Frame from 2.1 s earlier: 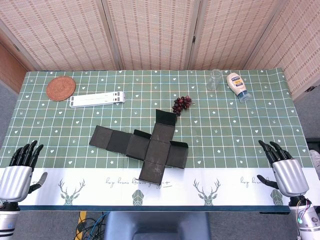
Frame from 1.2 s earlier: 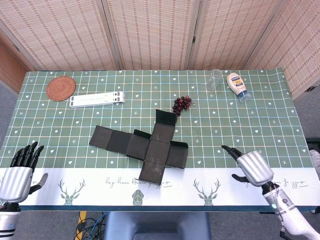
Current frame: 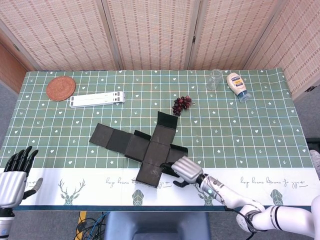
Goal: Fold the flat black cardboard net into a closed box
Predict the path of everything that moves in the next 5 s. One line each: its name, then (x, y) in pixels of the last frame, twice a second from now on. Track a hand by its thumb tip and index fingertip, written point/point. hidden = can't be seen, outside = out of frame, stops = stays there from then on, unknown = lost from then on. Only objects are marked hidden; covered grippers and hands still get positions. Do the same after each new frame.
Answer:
black cardboard box net: (146, 149) (141, 157) (141, 159) (141, 158) (145, 153) (149, 148) (150, 148) (147, 148) (140, 149) (128, 153) (127, 153)
left robot hand: (42, 179)/(38, 151) (40, 179)/(35, 151) (41, 180)/(36, 152) (35, 182)/(29, 154) (33, 184)/(27, 156) (38, 182)/(33, 155) (43, 181)/(40, 153) (44, 181)/(41, 153) (42, 182)/(39, 154) (40, 183)/(36, 155) (41, 184)/(37, 156)
right robot hand: (174, 182)/(161, 166) (161, 185)/(147, 170) (156, 166)/(141, 153) (143, 154)/(132, 144) (146, 147)/(139, 134) (159, 144)/(151, 131) (175, 159)/(160, 141) (174, 171)/(153, 152) (152, 177)/(133, 161) (134, 179)/(113, 162) (136, 156)/(121, 142)

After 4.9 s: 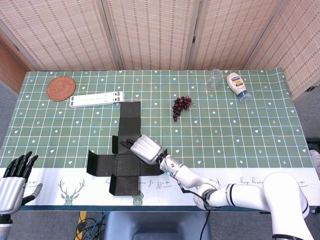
black cardboard box net: (127, 153) (127, 153) (135, 152) (151, 160) (151, 160) (151, 160) (142, 152) (135, 146) (134, 145) (134, 145) (136, 149)
right robot hand: (137, 157)/(120, 143) (133, 149)/(123, 139) (147, 152)/(138, 139) (163, 161)/(154, 148) (158, 173)/(141, 160) (148, 190)/(130, 177) (130, 183)/(111, 169) (124, 175)/(103, 156) (151, 157)/(132, 136) (159, 150)/(145, 132) (155, 149)/(148, 138)

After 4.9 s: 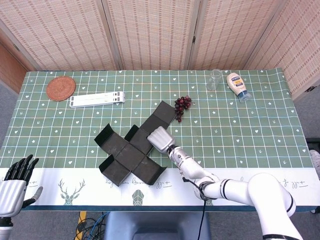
black cardboard box net: (135, 148) (137, 155) (137, 155) (137, 155) (135, 157) (127, 164) (127, 164) (126, 164) (138, 147) (146, 147) (153, 146)
right robot hand: (155, 147)/(148, 136) (153, 156)/(146, 146) (151, 163)/(145, 152) (167, 154)/(157, 139) (163, 160)/(153, 146) (152, 167)/(141, 153) (152, 166)/(139, 151) (144, 165)/(135, 151) (145, 161)/(138, 148) (154, 163)/(147, 150) (167, 162)/(149, 144)

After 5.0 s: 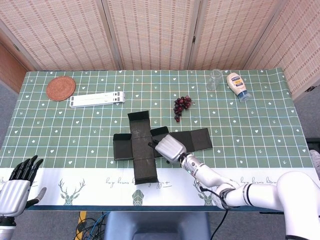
black cardboard box net: (153, 146) (153, 146) (153, 146) (153, 146) (153, 146) (153, 146) (148, 147) (142, 151) (138, 156) (135, 160) (135, 161)
left robot hand: (45, 188)/(42, 160) (46, 188)/(43, 160) (47, 189)/(44, 161) (44, 190)/(41, 161) (43, 190)/(40, 162) (42, 190)/(39, 162) (42, 188)/(39, 160) (56, 169)/(59, 147) (71, 161)/(79, 138) (83, 162)/(95, 138) (90, 165)/(100, 141)
right robot hand: (167, 162)/(149, 144) (177, 159)/(161, 131) (184, 155)/(173, 128) (179, 151)/(171, 128) (177, 150)/(170, 129) (176, 150)/(169, 130) (172, 150)/(166, 131) (167, 152)/(159, 133) (163, 156)/(155, 137) (161, 159)/(152, 140) (161, 160)/(152, 141)

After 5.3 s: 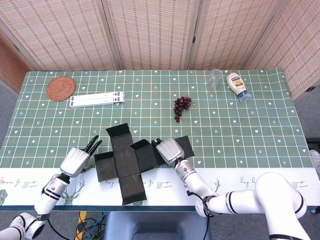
black cardboard box net: (135, 161) (135, 161) (135, 164) (134, 168) (134, 170) (132, 171) (128, 173) (127, 176) (126, 175) (126, 173) (123, 170)
left robot hand: (92, 166)/(102, 142) (99, 172)/(107, 139) (107, 174)/(107, 141) (112, 178)/(105, 146) (113, 184)/(105, 154) (115, 186)/(113, 152) (117, 191)/(118, 158) (119, 195)/(119, 162) (120, 196)/(116, 167) (120, 195)/(114, 169) (116, 192)/(111, 166)
right robot hand: (162, 160)/(153, 141) (161, 159)/(150, 140) (156, 160)/(145, 144) (150, 162)/(138, 148) (144, 164)/(133, 151) (139, 166)/(128, 154) (133, 170)/(123, 158) (130, 172)/(121, 162) (128, 174)/(120, 164) (129, 174)/(114, 162) (140, 166)/(120, 150)

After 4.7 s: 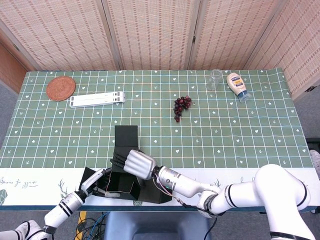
black cardboard box net: (126, 173) (122, 167) (113, 151) (107, 143) (100, 140) (109, 143) (106, 146) (112, 155) (119, 156) (121, 158) (125, 156)
left robot hand: (119, 195)/(114, 169) (114, 190)/(109, 164) (105, 174)/(98, 149) (99, 165)/(91, 142) (94, 160)/(86, 138) (102, 166)/(95, 142) (106, 169)/(98, 145) (111, 174)/(104, 150) (116, 176)/(111, 151) (116, 180)/(116, 153) (117, 181)/(120, 153)
right robot hand: (130, 175)/(110, 160) (147, 161)/(126, 143) (166, 162)/(142, 132) (165, 158)/(147, 127) (165, 158)/(150, 127) (146, 164)/(126, 137) (142, 164)/(122, 140) (142, 166)/(125, 146) (140, 171)/(124, 155) (137, 175)/(122, 160) (131, 177)/(117, 164)

